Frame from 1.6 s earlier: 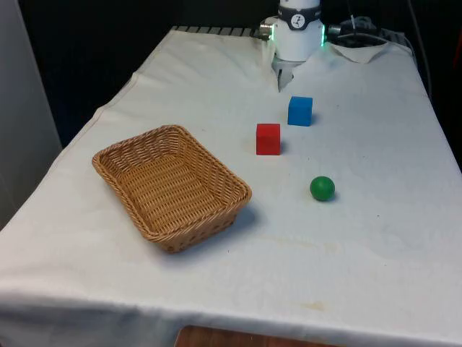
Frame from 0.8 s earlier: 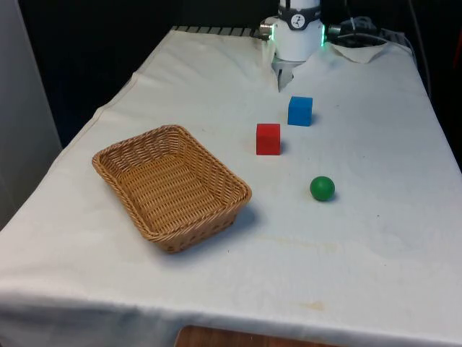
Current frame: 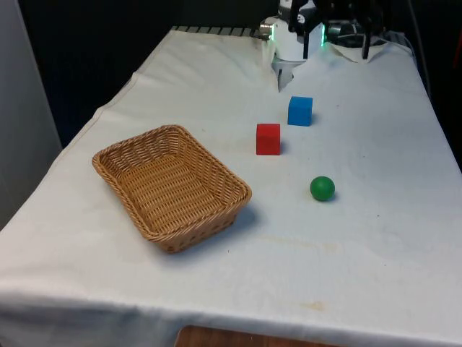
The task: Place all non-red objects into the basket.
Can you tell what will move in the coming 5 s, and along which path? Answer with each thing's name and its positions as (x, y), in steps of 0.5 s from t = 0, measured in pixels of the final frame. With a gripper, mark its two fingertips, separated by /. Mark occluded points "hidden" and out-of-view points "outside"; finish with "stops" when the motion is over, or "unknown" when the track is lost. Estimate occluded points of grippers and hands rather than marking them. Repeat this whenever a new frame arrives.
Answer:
green ball: (322, 189) (322, 189) (322, 189) (322, 189) (322, 189) (322, 189) (323, 188) (324, 186) (327, 172) (324, 151) (308, 147)
robot gripper: (305, 58)/(365, 58) (311, 82)/(369, 83) (317, 107)/(374, 109) (314, 132)/(370, 135) (305, 157)/(360, 161) (300, 177)/(354, 181) (300, 187)/(349, 191) (306, 189)/(343, 192) (311, 178)/(342, 181) (307, 159)/(339, 161) (291, 154)/(324, 158)

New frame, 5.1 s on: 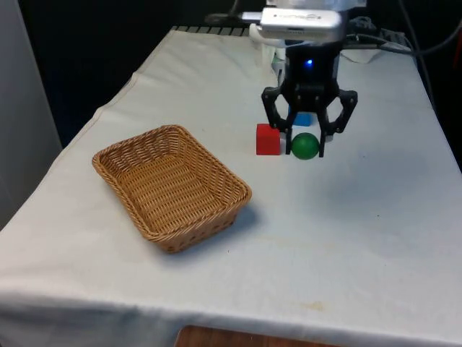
green ball: (305, 146) (278, 151) (252, 161) (227, 174) (201, 187) (186, 198) (173, 206) (160, 206) (152, 205) stops
robot gripper: (287, 153)/(321, 157) (261, 158)/(294, 160) (236, 167)/(268, 170) (211, 180)/(242, 184) (186, 192)/(216, 198) (173, 190)/(214, 198) (165, 180)/(218, 191) (167, 152)/(219, 161) (170, 123)/(223, 130) (176, 97)/(229, 103) (186, 81)/(239, 84)

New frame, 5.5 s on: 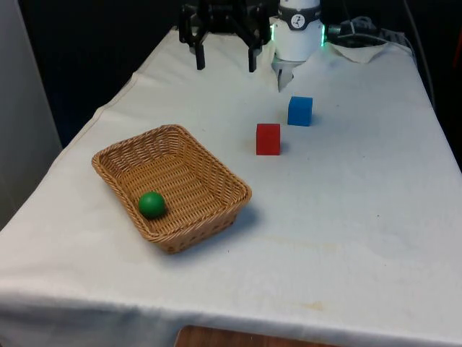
robot gripper: (201, 69)/(252, 71) (212, 61)/(262, 63) (224, 54)/(273, 56) (238, 51)/(286, 54) (253, 57)/(299, 58) (268, 62)/(313, 63) (280, 70)/(324, 72) (282, 84)/(325, 87) (281, 96)/(322, 100) (280, 108)/(320, 113) (281, 107)/(321, 112)

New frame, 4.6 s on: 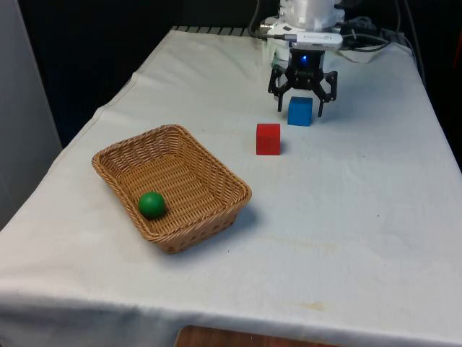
blue cube: (300, 111) (300, 111) (302, 105) (304, 99) (306, 92) (304, 83) (298, 76) (288, 80) (277, 87) (263, 97) (250, 114)
robot gripper: (279, 111)/(320, 116) (281, 106)/(321, 111) (285, 100)/(320, 105) (290, 95)/(320, 99) (293, 90)/(319, 93) (290, 81)/(318, 85) (283, 74)/(312, 78) (273, 76)/(303, 81) (261, 82)/(292, 89) (248, 91)/(278, 100) (235, 108)/(263, 118)

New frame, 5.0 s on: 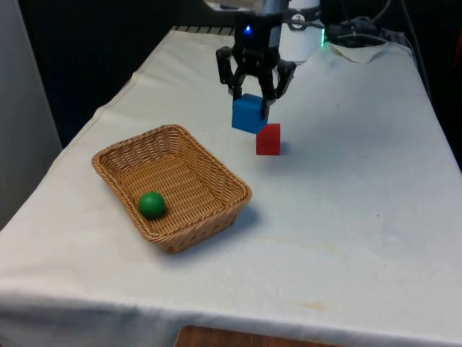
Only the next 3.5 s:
blue cube: (250, 114) (233, 120) (217, 127) (199, 137) (182, 149) (171, 164) (163, 170) (161, 171)
robot gripper: (235, 108)/(263, 118) (219, 114)/(246, 125) (203, 121)/(229, 132) (186, 130)/(211, 142) (169, 142)/(192, 154) (158, 154)/(180, 168) (150, 148)/(183, 167) (160, 131)/(196, 150)

